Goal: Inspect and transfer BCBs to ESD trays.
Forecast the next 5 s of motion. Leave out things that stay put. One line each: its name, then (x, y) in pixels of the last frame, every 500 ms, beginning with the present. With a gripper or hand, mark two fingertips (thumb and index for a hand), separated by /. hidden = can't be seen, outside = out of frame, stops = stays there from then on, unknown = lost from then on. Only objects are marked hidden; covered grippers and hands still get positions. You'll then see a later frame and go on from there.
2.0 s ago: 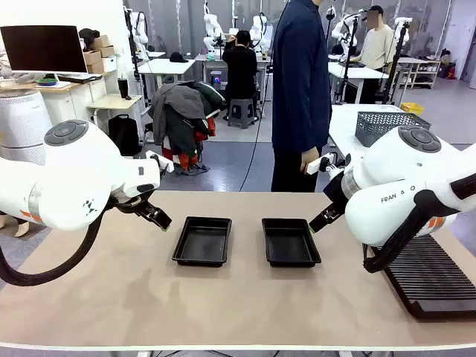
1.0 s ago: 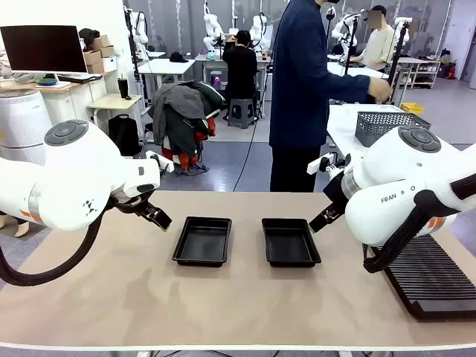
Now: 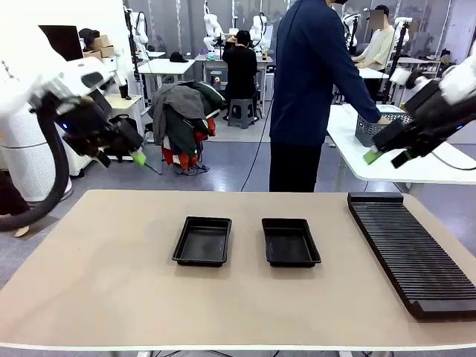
green circuit board: hidden (399, 123) (387, 84) (377, 83) (378, 82) (382, 81) (384, 82) stops
hand on the left: (390, 126)/(394, 131) (405, 119)/(411, 118) (396, 76)/(402, 70) (379, 79)/(383, 81) (375, 79)/(380, 75) (355, 87)/(357, 92) (354, 89)/(356, 95) (359, 92)/(359, 99) (375, 86)/(375, 91) (385, 83)/(386, 89) (384, 84)/(385, 91)
hand on the right: outside outside outside (375, 75)/(383, 70) (377, 76)/(387, 72) (374, 84)/(391, 77) (374, 85)/(392, 79) (376, 83)/(392, 78) (375, 85)/(384, 84) (374, 81)/(381, 79) (373, 83)/(379, 81)
robot's left gripper: (142, 163)/(110, 165) (132, 127)/(96, 137) (129, 114)/(92, 129) (122, 109)/(83, 126) (120, 102)/(81, 118) (117, 96)/(76, 113) (115, 99)/(73, 115) (115, 97)/(71, 112) (117, 97)/(73, 110) stops
robot's right gripper: (391, 166)/(365, 162) (442, 160)/(418, 143) (469, 143)/(445, 121) outside/(460, 108) outside/(463, 100) outside/(468, 82) outside/(469, 80) outside/(472, 79) stops

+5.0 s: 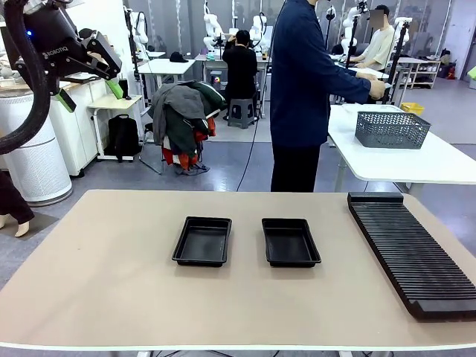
green circuit board: (383, 86) (383, 86) (382, 89) (388, 84) (387, 79) (385, 77) (378, 76) (351, 86) (329, 108) (372, 137) (397, 206)
hand on the left: (384, 84)/(385, 91) (385, 83)/(386, 89) (384, 87)/(387, 92) (388, 85)/(392, 90) (390, 79)/(388, 89) (387, 79)/(385, 86) (382, 74)/(382, 82) (355, 84)/(355, 91) (329, 101)/(326, 116) (284, 142)/(289, 149) (269, 149)/(276, 152)
hand on the right: (373, 83)/(379, 81) (373, 83)/(379, 82) (371, 85)/(378, 83) outside outside outside outside (345, 79)/(350, 80) (330, 101)/(336, 103) (376, 129)/(383, 134) (400, 195)/(404, 200)
robot's left gripper: (119, 96)/(76, 108) (119, 96)/(76, 108) (120, 96)/(77, 107) (124, 86)/(83, 101) (123, 85)/(83, 100) (123, 85)/(83, 100) (123, 85)/(83, 100) (125, 97)/(84, 112) stops

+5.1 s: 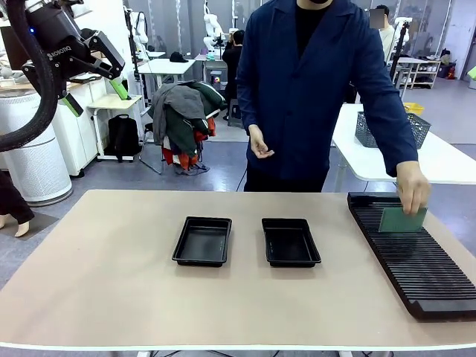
hand on the left: (266, 150)/(274, 152) (264, 152)/(271, 154) (255, 161)/(261, 163) (256, 174)/(258, 177) (283, 176)/(280, 180) (321, 157)/(321, 160) (359, 138)/(362, 140) (396, 120)/(403, 120) (390, 125)/(396, 126) (390, 125)/(396, 126) (401, 112)/(407, 111)
hand on the right: (405, 208)/(408, 213) (407, 216)/(410, 223) (392, 194)/(400, 201) (358, 154)/(366, 159) (326, 148)/(327, 152) outside outside outside outside outside outside
robot's right gripper: outside/(472, 79) outside/(472, 79) outside/(472, 79) outside/(472, 79) outside/(472, 81) outside/(463, 126) (445, 159)/(443, 175) (425, 182)/(434, 204) (415, 197)/(429, 220) (407, 207)/(421, 229) (401, 211)/(415, 234)

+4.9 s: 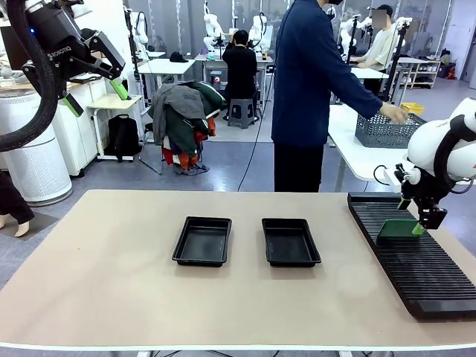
green circuit board: (403, 228) (403, 228) (403, 228) (403, 228) (403, 228) (403, 228) (403, 227) (405, 222) (423, 195) (451, 161) (457, 150)
green circuit board: (398, 123) (389, 87) (380, 82) (385, 83) (388, 87) (389, 87) (389, 86) (388, 86) (382, 89) stops
hand on the left: (402, 120)/(409, 118) (396, 80)/(399, 83) (385, 75)/(388, 78) (378, 85)/(382, 82) (361, 102)/(360, 108) (362, 98)/(361, 104) (365, 93)/(365, 99) (369, 89)/(369, 95) (375, 89)/(375, 94) (383, 85)/(384, 91) (383, 85)/(384, 91)
hand on the right: outside outside (376, 73)/(386, 68) (378, 79)/(391, 73) (378, 90)/(394, 82) (379, 90)/(396, 82) (379, 89)/(395, 81) (378, 87)/(393, 80) (376, 86)/(386, 83) (375, 83)/(382, 82) (374, 83)/(381, 81)
robot's right gripper: (402, 210)/(416, 233) (402, 212)/(415, 235) (401, 213)/(413, 235) (402, 217)/(412, 233) (403, 222)/(409, 232) (406, 224)/(407, 227) (407, 225)/(407, 225) (408, 224)/(408, 224) (427, 194)/(428, 194) (467, 152)/(468, 153) outside

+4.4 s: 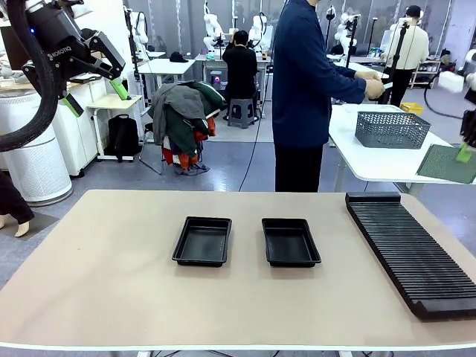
green circuit board: (449, 164) (456, 152) (463, 141) (454, 137) (423, 143) (391, 149) (322, 169) (263, 184) (224, 198) (204, 216) (198, 228)
green circuit board: (385, 86) (384, 86) (384, 86) (385, 85) (389, 82) (393, 79) hidden hidden hidden hidden hidden
hand on the left: (383, 86)/(384, 91) (383, 85)/(384, 91) (384, 84)/(384, 90) (385, 83)/(385, 90) (388, 81)/(387, 89) (391, 79)/(390, 88) (387, 83)/(388, 88) outside outside (344, 73)/(346, 77) (357, 89)/(358, 93)
hand on the right: (375, 83)/(382, 82) (375, 83)/(381, 82) (374, 83)/(381, 81) (374, 83)/(381, 81) outside outside outside outside outside outside (361, 89)/(369, 89)
robot's right gripper: (460, 160)/(460, 160) outside outside outside outside (407, 145)/(407, 145) (330, 167)/(330, 167) (269, 183)/(269, 183) (226, 199)/(226, 199) (207, 216)/(207, 215) (201, 227)/(201, 226)

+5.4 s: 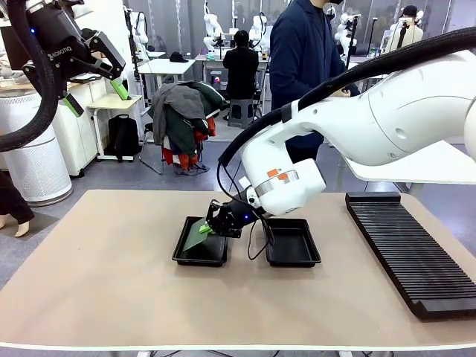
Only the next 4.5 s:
green circuit board: (198, 234) (197, 238) (197, 238) (197, 240) (198, 242) (204, 245) stops
hand on the left: (349, 91)/(350, 96) (350, 91)/(350, 96) (344, 93)/(344, 98) (363, 89)/(365, 94) outside outside outside outside outside outside
robot's right gripper: (201, 231)/(201, 230) (201, 234)/(201, 234) (201, 234)/(201, 233) (203, 235)/(200, 233) (206, 240)/(198, 233) (217, 241)/(200, 229) (240, 232)/(211, 222) (251, 218)/(218, 213) stops

